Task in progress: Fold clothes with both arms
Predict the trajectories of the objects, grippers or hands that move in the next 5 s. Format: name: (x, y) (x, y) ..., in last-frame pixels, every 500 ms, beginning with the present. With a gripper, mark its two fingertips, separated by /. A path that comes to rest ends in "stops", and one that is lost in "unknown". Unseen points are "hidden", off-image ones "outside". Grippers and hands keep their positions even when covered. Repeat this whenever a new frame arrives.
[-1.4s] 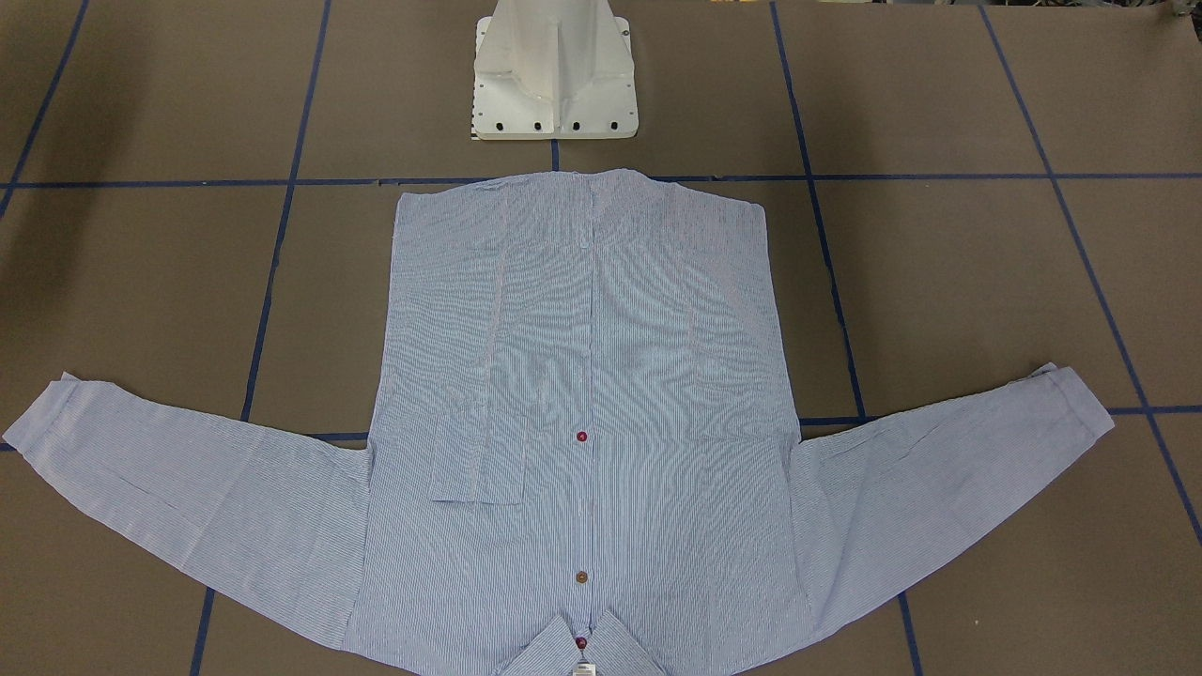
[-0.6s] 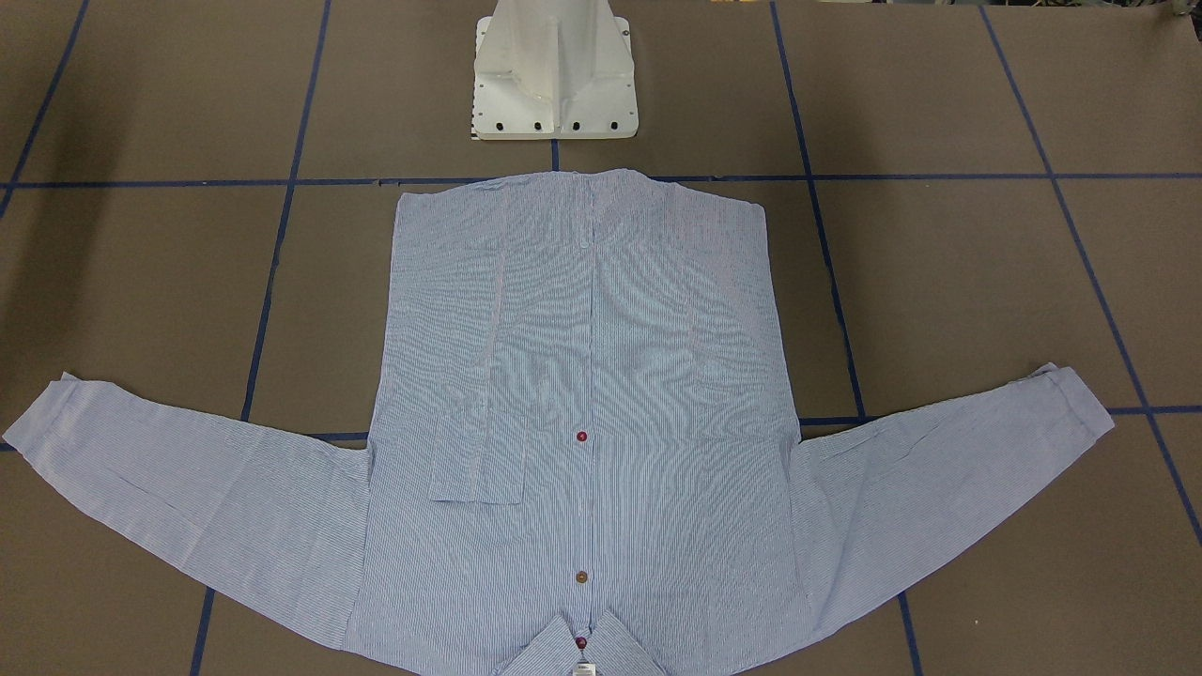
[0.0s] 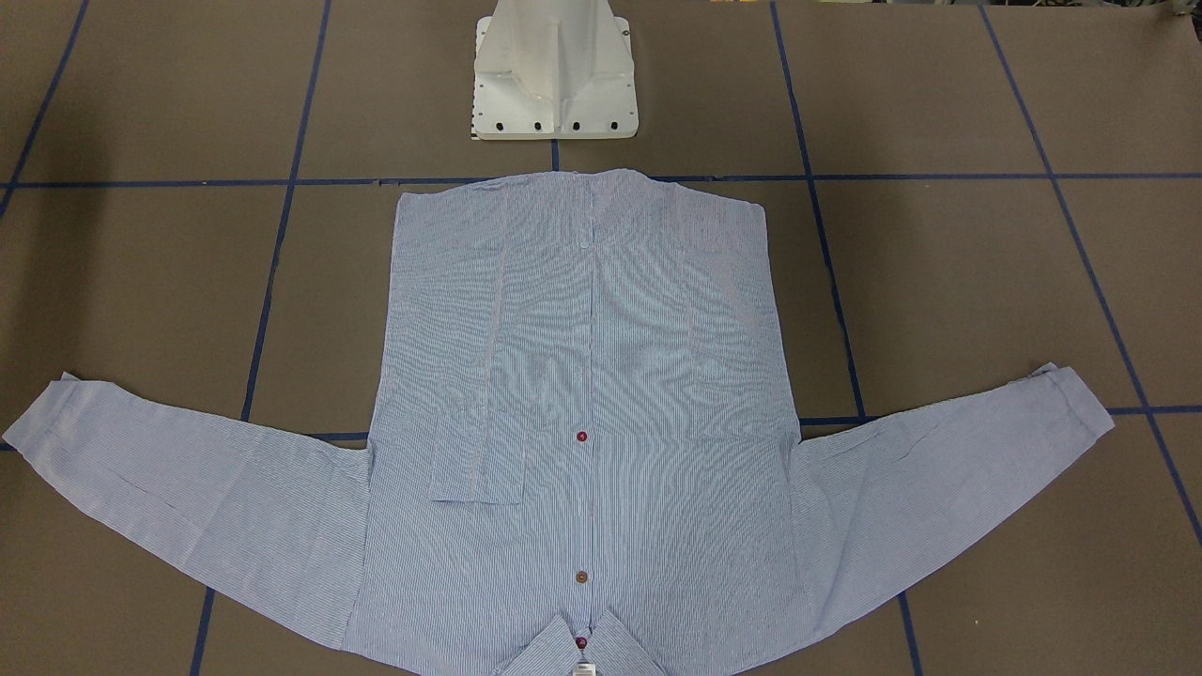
light blue striped shirt: (575, 445) (575, 445) (575, 445) (575, 445) (575, 445) (575, 445) (576, 445) (591, 445) (620, 445) (644, 445) (652, 445)
robot's right gripper: outside outside (37, 350)/outside (79, 370)/(21, 373) (87, 384)/(42, 385) (88, 398)/(51, 399) (77, 399)/(73, 399) (152, 418)/(147, 418) (392, 445)/(387, 444) (574, 455)/(569, 455) (661, 444)/(648, 442)

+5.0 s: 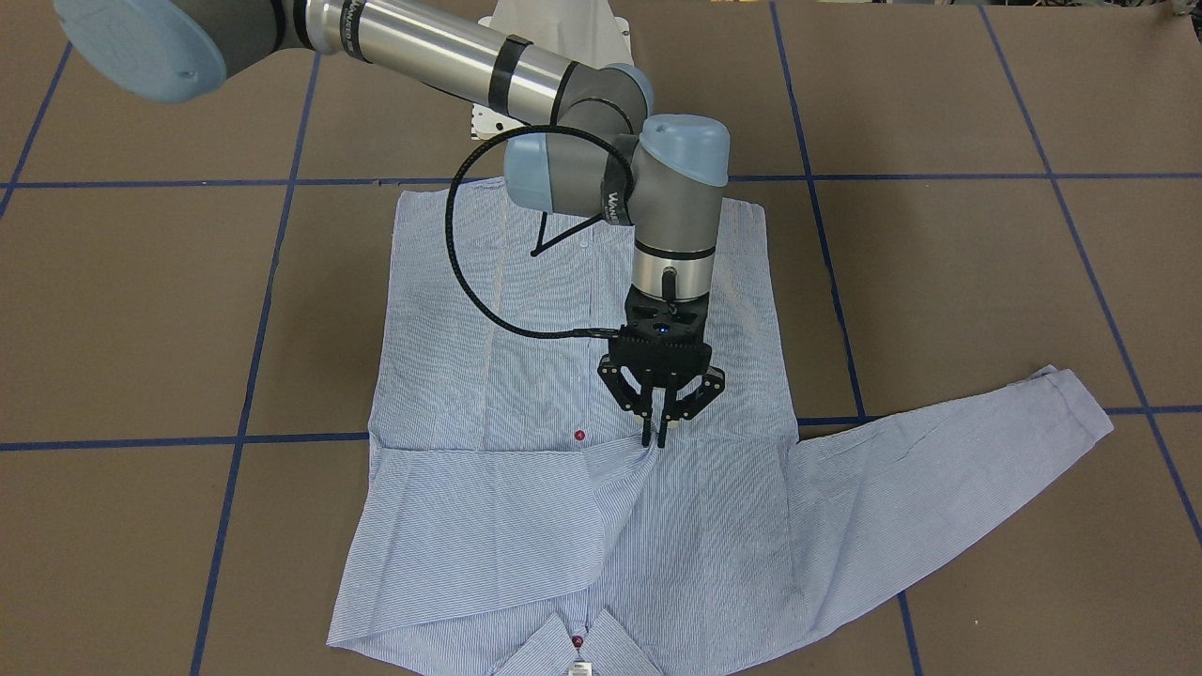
robot's left gripper: outside outside outside outside outside outside/(1143, 318) (1122, 349)/(1075, 342) (1089, 376)/(1060, 373) (1082, 381)/(1053, 378) (1074, 383)/(1048, 380) (1048, 376)/(1047, 376)
robot's right gripper: (659, 445)/(647, 443) (722, 430)/(659, 417) (692, 463)/(615, 446) (578, 502)/(492, 495) (322, 415)/(227, 426) (32, 313)/outside outside stops

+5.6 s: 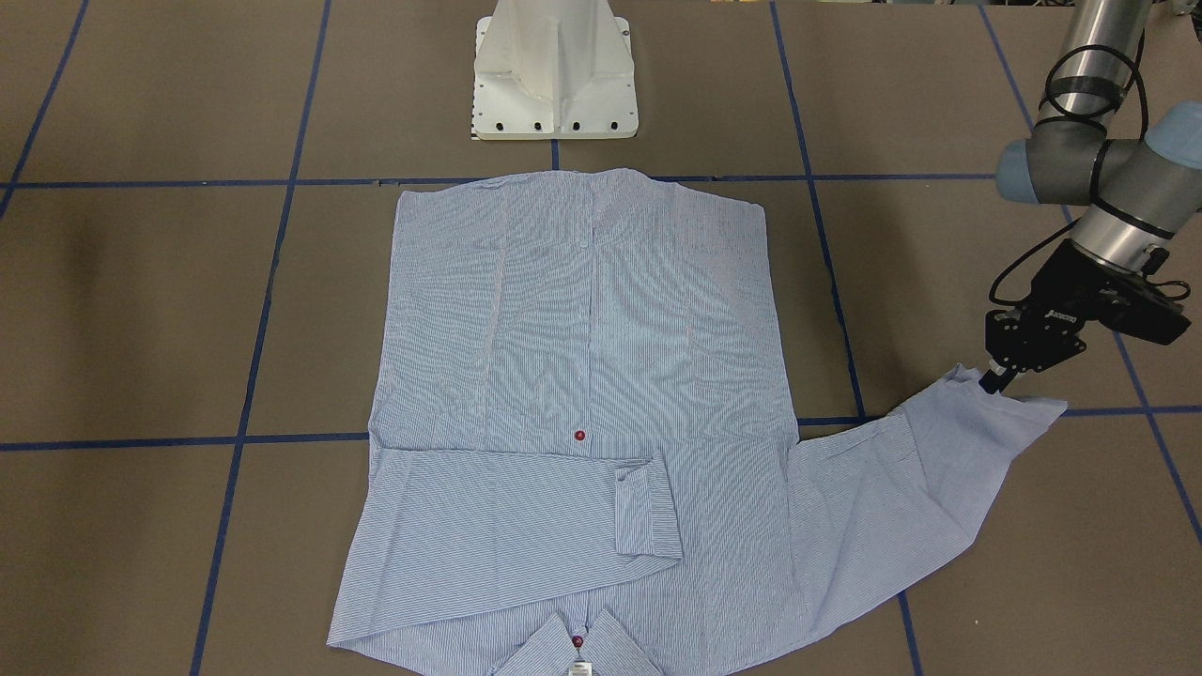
light blue striped shirt: (642, 445) (619, 444) (596, 442) (577, 441) stops
robot's left gripper: (989, 389)/(989, 388) (837, 432)/(836, 432) (616, 407)/(615, 407) (510, 433)/(508, 433) (496, 438)/(489, 437) (506, 414)/(438, 406) (564, 389)/(490, 371) (677, 309)/(609, 282) (774, 253)/(711, 232) (776, 222)/(720, 210) (770, 220)/(722, 212)
robot's right gripper: outside outside outside outside outside outside outside (139, 241)/(59, 252) (287, 190)/(217, 193) (344, 170)/(280, 171) (347, 169)/(283, 170)

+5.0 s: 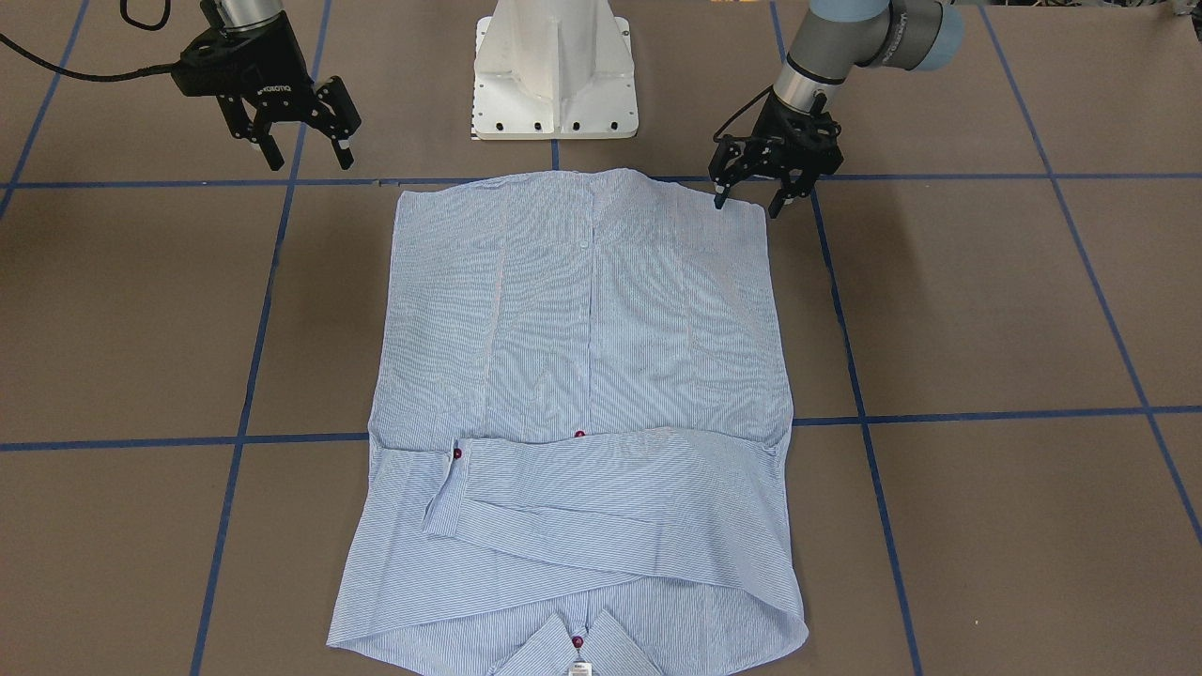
robot's left gripper: (770, 219)/(722, 211) (771, 225)/(733, 220) (769, 224)/(734, 219) (766, 220)/(731, 216) (757, 221)/(740, 218) (752, 220)/(748, 220) (744, 216)/(743, 216) (736, 211)/(736, 210) (731, 208)/(731, 207) stops
robot's right gripper: (347, 169)/(283, 170) (347, 169)/(283, 170) (348, 168)/(284, 170) (348, 168)/(284, 170) (348, 168)/(284, 170) (349, 168)/(285, 169) (365, 163)/(306, 163) (385, 166)/(339, 164) (402, 180)/(376, 178) (412, 191)/(386, 188) (413, 191)/(387, 188)

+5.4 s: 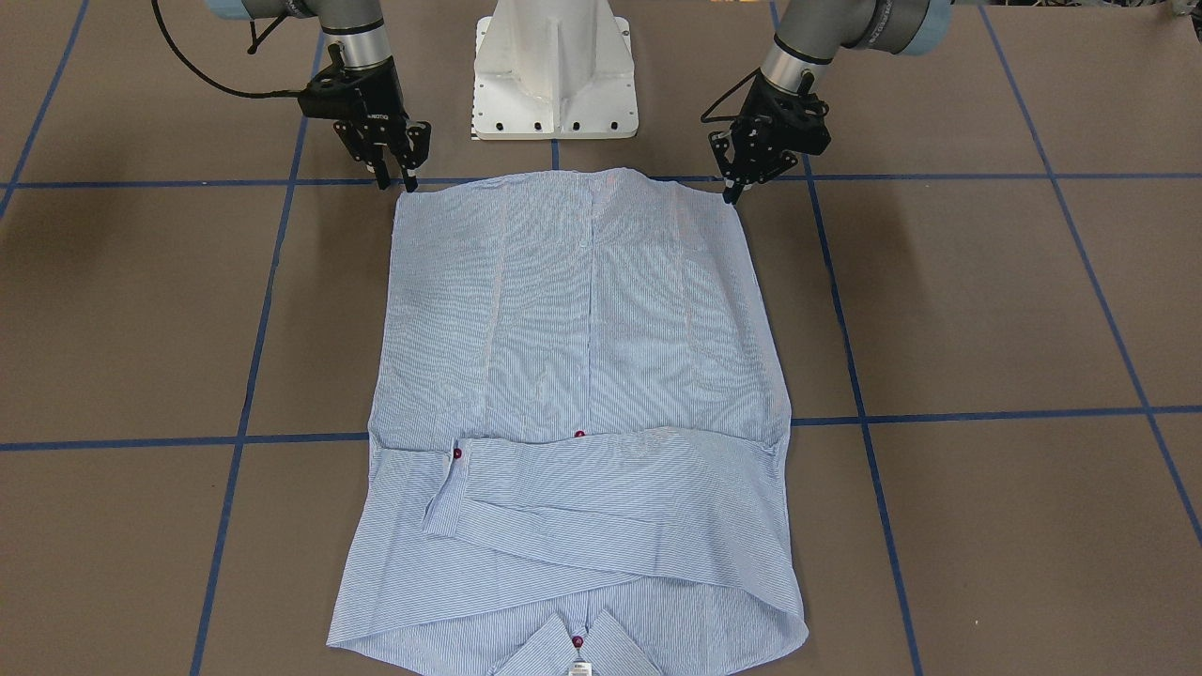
light blue striped shirt: (577, 441) (577, 441) (577, 441) (572, 432) (569, 322) (569, 276) (574, 331) (580, 357) (586, 372) stops
robot's left gripper: (728, 203)/(728, 203) (729, 203)/(728, 203) (729, 203)/(728, 203) (720, 184)/(719, 184) (721, 31)/(720, 30) (733, 30)/(732, 29) (744, 203)/(743, 203) (795, 291)/(793, 291) (780, 404)/(779, 404) (794, 447)/(793, 447) (804, 443)/(770, 437)
robot's right gripper: (414, 193)/(390, 190) (419, 196)/(399, 194) (408, 200)/(405, 199) (396, 185)/(396, 185) (360, 59)/(359, 59) (328, 51)/(328, 51) (359, 198)/(358, 198) (361, 307)/(361, 307) (381, 414)/(380, 414) (368, 455)/(368, 454) (383, 457)/(351, 452)

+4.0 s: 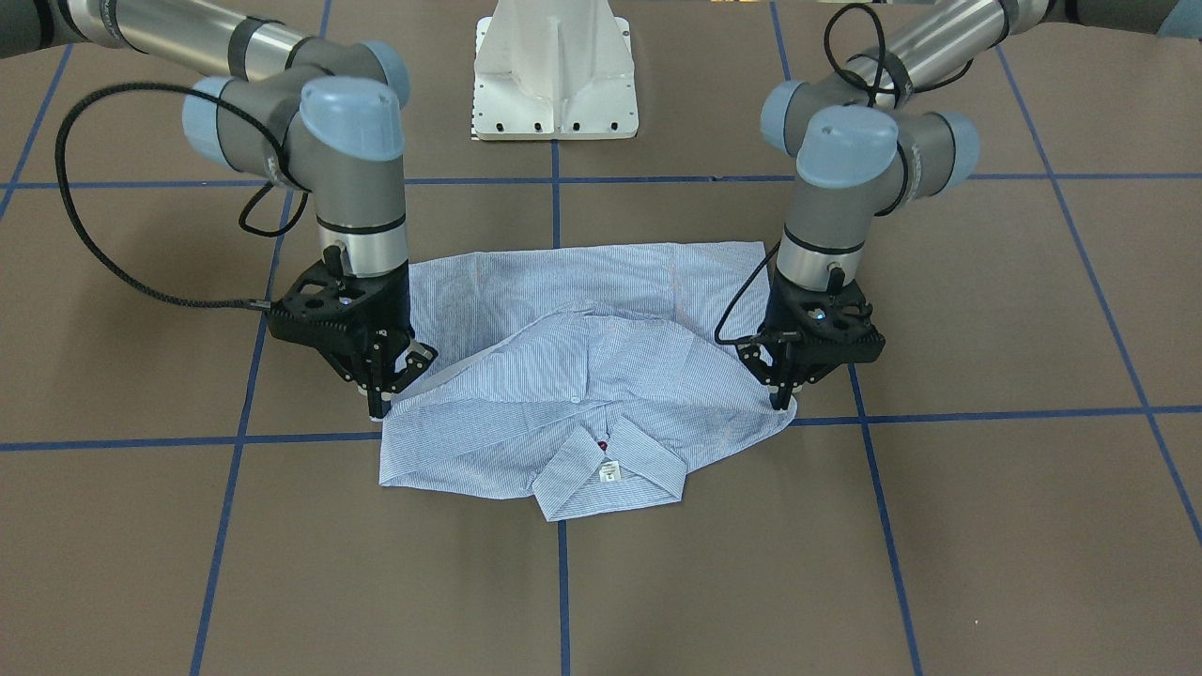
light blue striped shirt: (586, 372) (586, 376) (586, 380) (586, 383) (586, 383) (586, 383) (586, 383) (589, 382) (593, 381) (617, 402) (650, 430)
robot's left gripper: (780, 402)/(779, 402) (794, 447)/(793, 447) (803, 444)/(770, 438) (831, 365)/(766, 341) (805, 307)/(746, 287) (798, 290)/(742, 272) (781, 280)/(729, 262) (764, 273)/(723, 259) (755, 268)/(752, 266) (834, 322)/(833, 322) (917, 472)/(916, 472)
robot's right gripper: (381, 412)/(380, 412) (368, 454)/(368, 454) (383, 457)/(352, 453) (390, 443)/(315, 437) (385, 442)/(309, 436) (385, 443)/(308, 437) (385, 442)/(308, 437) (386, 442)/(309, 437) (387, 441)/(310, 436) (389, 440)/(312, 435) (395, 436)/(318, 431)

